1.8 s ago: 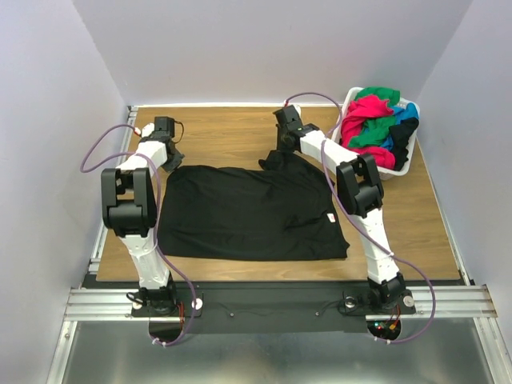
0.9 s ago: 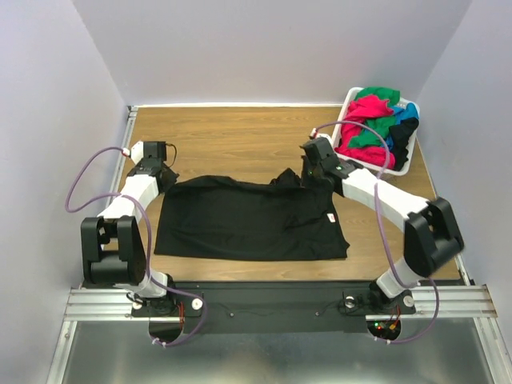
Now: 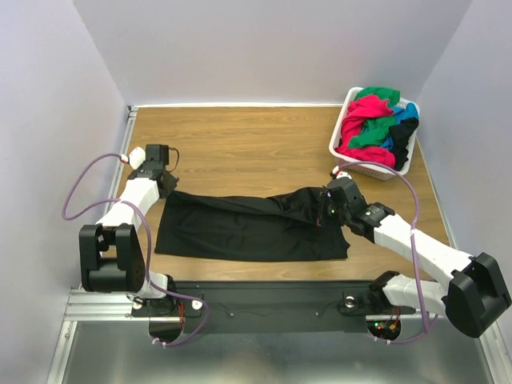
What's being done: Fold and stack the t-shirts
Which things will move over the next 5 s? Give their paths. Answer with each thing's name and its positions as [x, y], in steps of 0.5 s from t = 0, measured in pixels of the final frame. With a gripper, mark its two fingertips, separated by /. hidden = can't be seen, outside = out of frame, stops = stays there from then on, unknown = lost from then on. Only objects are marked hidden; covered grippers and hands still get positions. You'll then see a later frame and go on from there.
left gripper: [174, 191]/[170, 194] [172, 189]/[169, 191] [177, 180]/[164, 194] [182, 172]/[160, 198] [185, 175]/[158, 207] [186, 176]/[158, 209] [186, 177]/[158, 209] [186, 177]/[158, 209] [186, 178]/[158, 210] [188, 177]/[158, 209] [197, 179]/[168, 206]
right gripper: [318, 224]/[322, 225] [315, 221]/[319, 222] [304, 222]/[315, 222] [292, 223]/[311, 224] [288, 241]/[308, 238] [288, 258]/[306, 250] [287, 260]/[303, 251] [279, 249]/[298, 240] [269, 262]/[287, 251] [274, 254]/[293, 249] [270, 249]/[289, 244]

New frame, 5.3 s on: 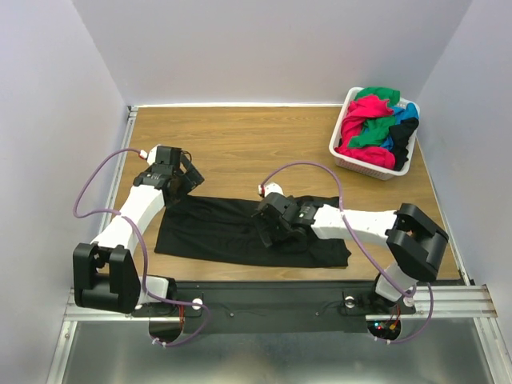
black t-shirt: [254, 231] [254, 231] [254, 231] [253, 229] [252, 216] [251, 212] [250, 208] stops
left gripper: [202, 180]/[174, 205] [202, 180]/[174, 205] [206, 186]/[177, 209] [223, 204]/[192, 226] [240, 218]/[209, 242] [258, 231]/[229, 256] [270, 224]/[238, 250] [269, 217]/[235, 238] [247, 230]/[221, 248] [228, 254]/[213, 270] [221, 266]/[213, 278]
right gripper: [267, 246]/[286, 240] [273, 253]/[293, 250] [279, 246]/[299, 246] [291, 224]/[312, 227] [274, 186]/[295, 186] [254, 163]/[273, 158] [247, 159]/[266, 153] [247, 149]/[266, 145] [257, 181]/[278, 179] [271, 244]/[291, 245] [277, 271]/[292, 274]

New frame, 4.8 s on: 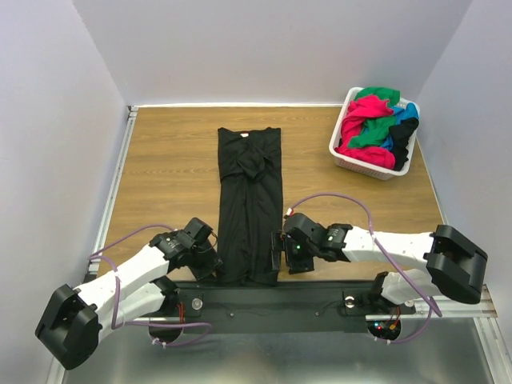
black t-shirt: [250, 206] [250, 206] [250, 206] [251, 210] [251, 196] [251, 189] [251, 184] stops
left gripper: [222, 265]/[211, 279] [221, 268]/[214, 277] [221, 271]/[217, 275] [222, 267]/[218, 271] [229, 231]/[225, 235] [228, 208]/[224, 212] [227, 190]/[223, 194] [228, 185]/[223, 190] [229, 175]/[207, 196] [221, 203]/[192, 230] [220, 220]/[209, 232]
right gripper: [275, 269]/[293, 272] [280, 273]/[291, 276] [284, 277]/[289, 278] [285, 276]/[289, 278] [280, 239]/[284, 241] [279, 215]/[283, 216] [279, 195]/[283, 197] [280, 188]/[285, 190] [279, 186]/[293, 191] [282, 217]/[300, 222] [286, 226]/[300, 230]

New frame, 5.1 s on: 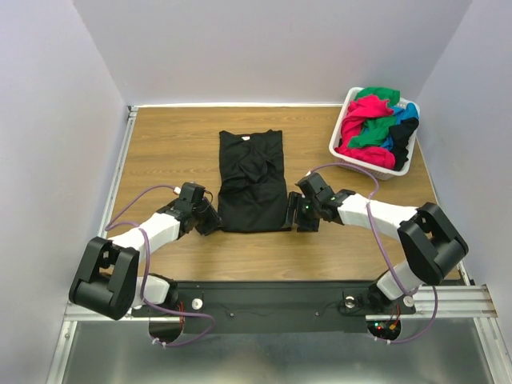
black t-shirt: [253, 182] [253, 183] [254, 189] [254, 178] [254, 173] [255, 168] [254, 166] [254, 165] [254, 164] [254, 164] [242, 160]
left gripper: [221, 222]/[214, 231] [221, 224]/[217, 229] [219, 225]/[216, 228] [219, 188]/[217, 191] [221, 155]/[218, 158] [224, 143]/[221, 146] [225, 143]/[222, 147] [229, 138]/[209, 153] [224, 154]/[208, 165] [224, 159]/[219, 164] [219, 145]/[215, 149]
right gripper: [287, 226]/[299, 230] [290, 228]/[296, 230] [293, 228]/[297, 230] [289, 195]/[293, 197] [291, 164]/[294, 167] [290, 149]/[294, 151] [287, 146]/[290, 149] [282, 142]/[298, 149] [289, 150]/[310, 158] [295, 155]/[316, 161] [300, 159]/[321, 164]

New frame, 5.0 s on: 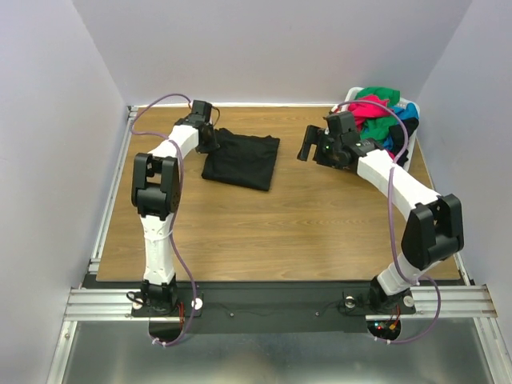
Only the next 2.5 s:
black t-shirt: [242, 160] [192, 146] [167, 140] [164, 139] stops
left gripper: [218, 144]/[214, 148] [172, 134]/[168, 138] [148, 130]/[144, 133] [145, 124]/[138, 127] [142, 110]/[101, 110] [205, 135]/[170, 145]
right gripper: [301, 159]/[321, 164] [307, 158]/[325, 162] [308, 159]/[326, 163] [308, 159]/[326, 163] [310, 162]/[328, 166] [316, 178]/[334, 184]

